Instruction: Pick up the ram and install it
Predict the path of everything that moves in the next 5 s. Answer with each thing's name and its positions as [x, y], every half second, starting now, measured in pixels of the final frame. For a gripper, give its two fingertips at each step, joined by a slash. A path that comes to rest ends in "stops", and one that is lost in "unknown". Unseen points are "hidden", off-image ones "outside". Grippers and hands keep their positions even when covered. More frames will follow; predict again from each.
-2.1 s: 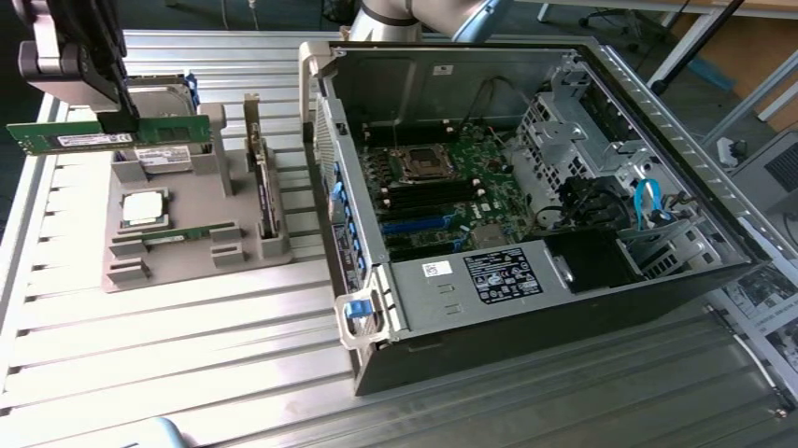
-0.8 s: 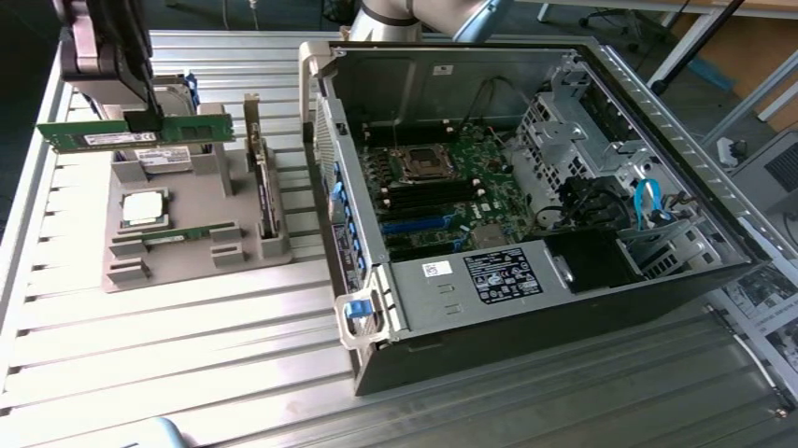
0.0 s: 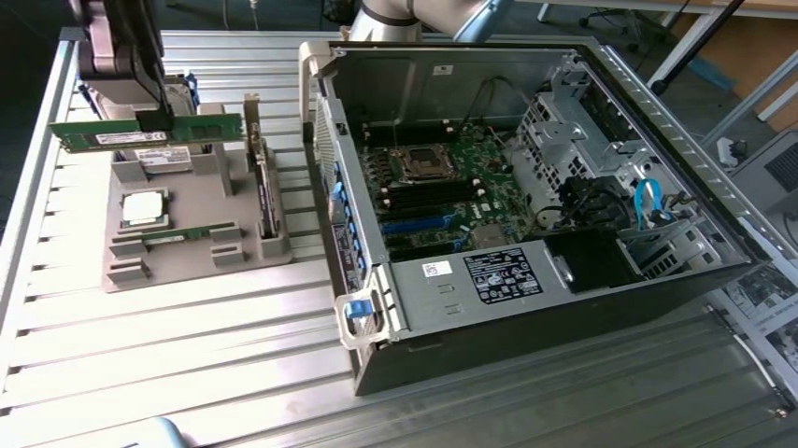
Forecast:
green RAM stick: [148, 132] [155, 132] [162, 132] [168, 132] [178, 131] [185, 131] [190, 130] [195, 130] [202, 129] [210, 129] [219, 129]
gripper: [162, 122]/[162, 124] [170, 122]/[170, 124] [176, 122]/[176, 124] [181, 122]/[181, 123] [192, 121]/[192, 123] [196, 121]/[196, 123] [203, 121]/[203, 122] [208, 120]/[208, 122] [215, 120]/[215, 122] [221, 120]/[221, 122] [230, 119]/[230, 121]

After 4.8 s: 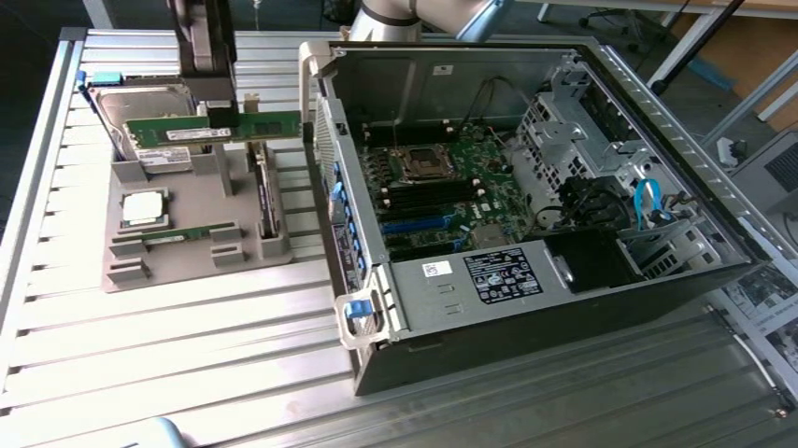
green RAM stick: [216, 129] [223, 129] [231, 128] [237, 128] [245, 127] [252, 127] [259, 127] [265, 127] [270, 126] [276, 126] [282, 126]
gripper: [227, 120]/[227, 121] [235, 119]/[235, 121] [243, 119]/[243, 121] [249, 119]/[249, 120] [255, 118]/[255, 120] [265, 118]/[265, 120] [271, 118]/[271, 119] [276, 117]/[277, 119] [281, 117]/[282, 119] [288, 117]/[288, 119] [293, 117]/[293, 118]

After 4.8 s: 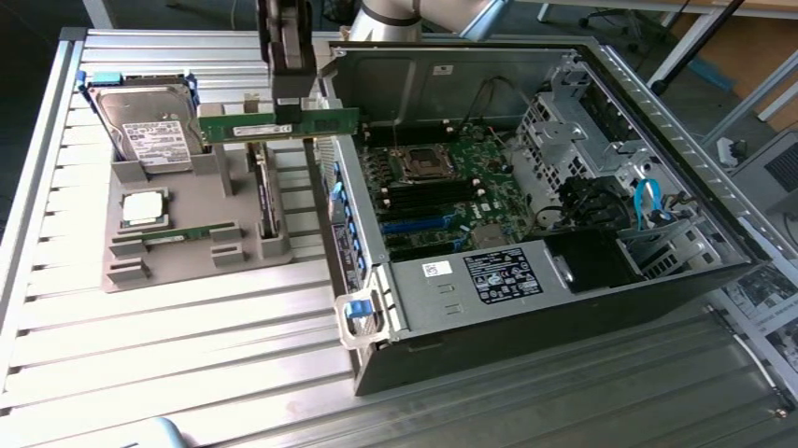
green RAM stick: [279, 126] [285, 125] [291, 125] [297, 125] [305, 124] [314, 124] [323, 123] [333, 123] [343, 122] [355, 122] [364, 121]
gripper: [291, 117]/[291, 118] [296, 117]/[297, 118] [301, 116]/[301, 118] [306, 116]/[307, 118] [314, 116]/[314, 117] [323, 115]/[324, 117] [334, 115]/[334, 116] [343, 114]/[344, 116] [353, 114]/[354, 116] [365, 113]/[366, 115] [374, 113]/[374, 115]

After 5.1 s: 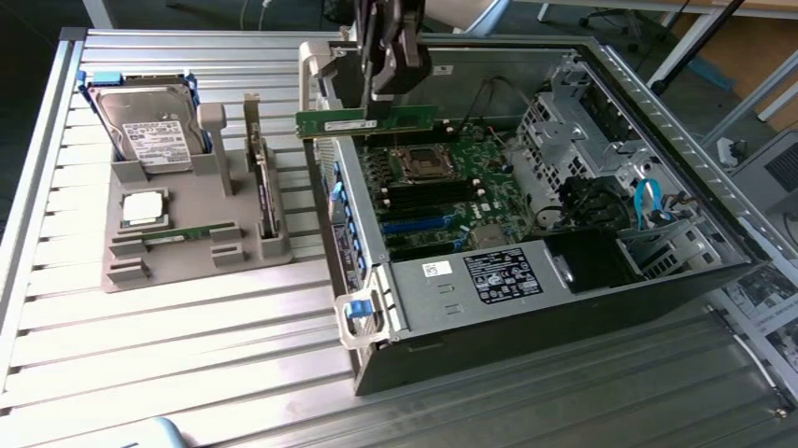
green RAM stick: [367, 121] [374, 121] [382, 120] [393, 119] [401, 119] [408, 119] [415, 119] [422, 119] [430, 118] [439, 118] [449, 118]
gripper: [375, 113]/[376, 115] [383, 113]/[383, 114] [391, 112]/[392, 114] [402, 112]/[402, 113] [409, 111]/[410, 113] [417, 111]/[417, 113] [424, 111]/[425, 112] [433, 110]/[433, 112] [439, 110]/[440, 112] [448, 110]/[449, 111] [458, 109]/[459, 111]

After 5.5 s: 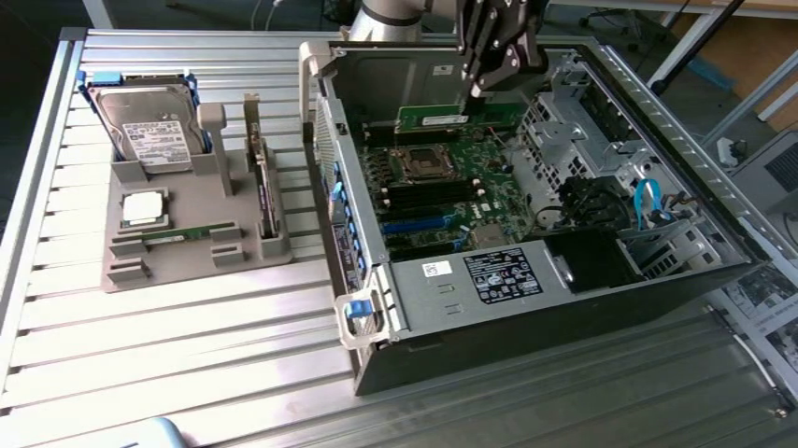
green RAM stick: [459, 117] [469, 117] [477, 117] [484, 116] [490, 115] [497, 115] [503, 115] [512, 115] [520, 114] [528, 113] [536, 113]
gripper: [468, 109]/[469, 110] [477, 108]/[477, 110] [486, 108]/[487, 109] [493, 108]/[493, 109] [499, 107]/[500, 109] [507, 107]/[508, 108] [514, 106]/[515, 108] [521, 106]/[522, 107] [531, 106]/[532, 107] [539, 105]/[540, 107] [546, 105]/[547, 106]

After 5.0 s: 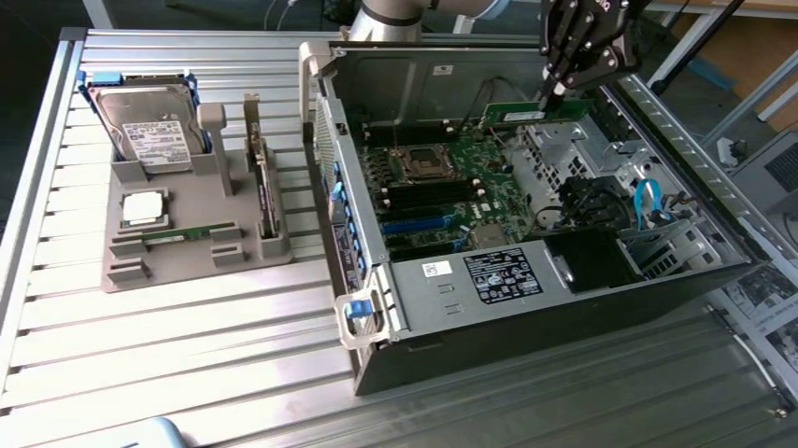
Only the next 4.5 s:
green RAM stick: [536, 113] [542, 113] [549, 112] [552, 112] [552, 112] [551, 113] [549, 114] [547, 115] stops
gripper: [546, 105]/[547, 106] [554, 104]/[555, 106] [560, 104]/[561, 105] [566, 104]/[567, 105] [566, 104]/[567, 105] [564, 104]/[565, 105] [562, 105]/[563, 106] [559, 106]/[560, 107] [554, 108]/[555, 109] [551, 110]/[552, 111]

